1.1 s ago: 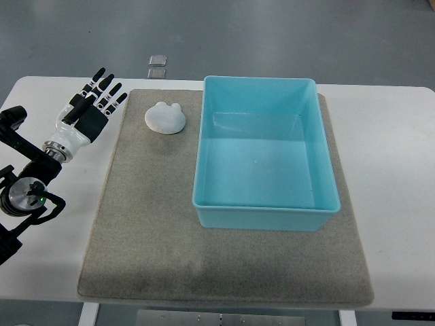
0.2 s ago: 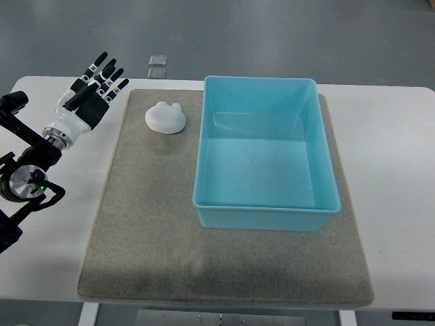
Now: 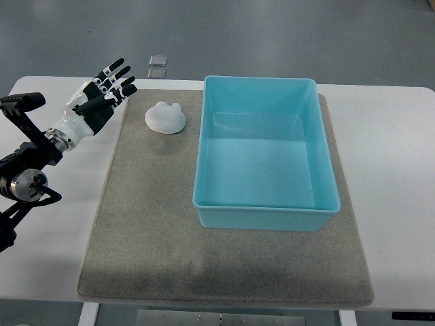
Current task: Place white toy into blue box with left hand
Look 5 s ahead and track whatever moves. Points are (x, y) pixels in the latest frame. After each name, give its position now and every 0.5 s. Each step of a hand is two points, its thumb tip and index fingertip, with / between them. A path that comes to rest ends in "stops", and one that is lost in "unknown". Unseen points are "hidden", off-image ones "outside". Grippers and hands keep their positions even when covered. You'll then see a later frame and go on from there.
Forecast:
white bunny plush toy: (165, 118) (165, 118) (165, 118) (165, 118) (165, 118) (165, 118) (165, 118) (165, 118) (169, 105) (202, 69) (241, 131)
left black-and-white robot hand: (135, 88)/(122, 60) (136, 86)/(123, 43) (146, 95)/(138, 39) (154, 101)/(151, 43) (159, 125)/(168, 69) (162, 131)/(174, 84) (163, 133)/(177, 95) (161, 132)/(173, 103) (168, 113)/(173, 90) (198, 79)/(205, 50) (233, 138)/(250, 107)

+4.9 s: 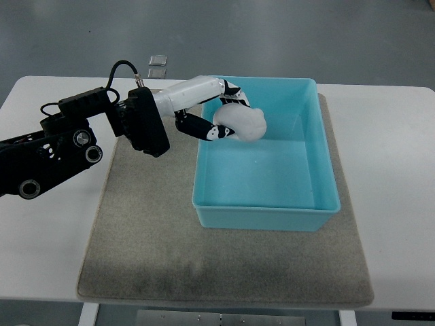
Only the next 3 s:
white bunny plush toy: (240, 123) (244, 160) (235, 177) (240, 172) stops
left black-and-white robot hand: (234, 132)/(247, 105) (230, 161)/(260, 117) (237, 142)/(260, 81) (156, 57)/(154, 29) (118, 29)/(108, 17) (113, 41)/(105, 34) (108, 53)/(102, 51)

